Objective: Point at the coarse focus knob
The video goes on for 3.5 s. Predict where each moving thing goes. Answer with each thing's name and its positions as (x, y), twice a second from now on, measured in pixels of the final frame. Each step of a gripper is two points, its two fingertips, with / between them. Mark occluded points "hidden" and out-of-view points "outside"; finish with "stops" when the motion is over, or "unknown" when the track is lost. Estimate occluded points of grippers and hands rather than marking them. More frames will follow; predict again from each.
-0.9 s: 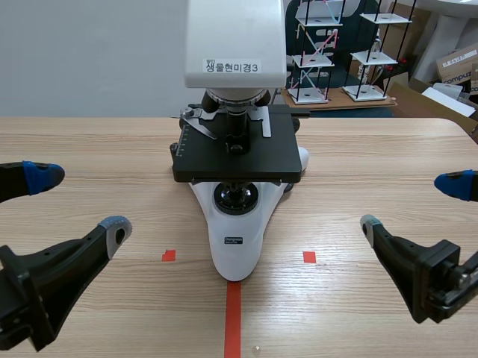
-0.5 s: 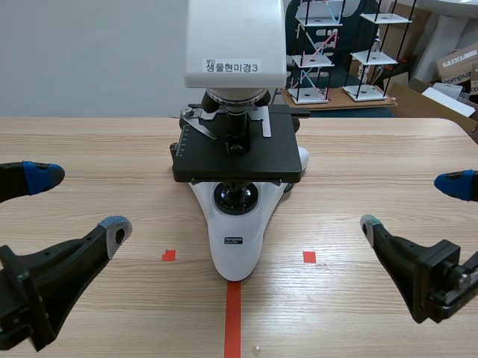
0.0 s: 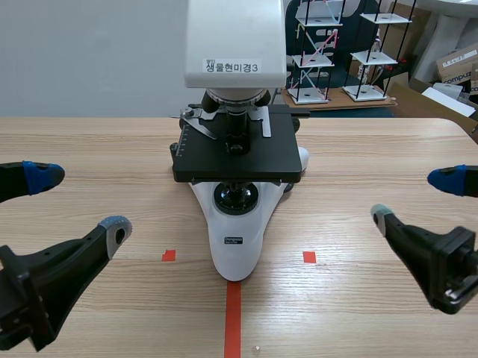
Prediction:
robot's right gripper: (389, 211)/(443, 179) (438, 91)/(439, 90) (433, 26)/(434, 26) (378, 29)/(379, 29) (332, 52)/(332, 51) stops

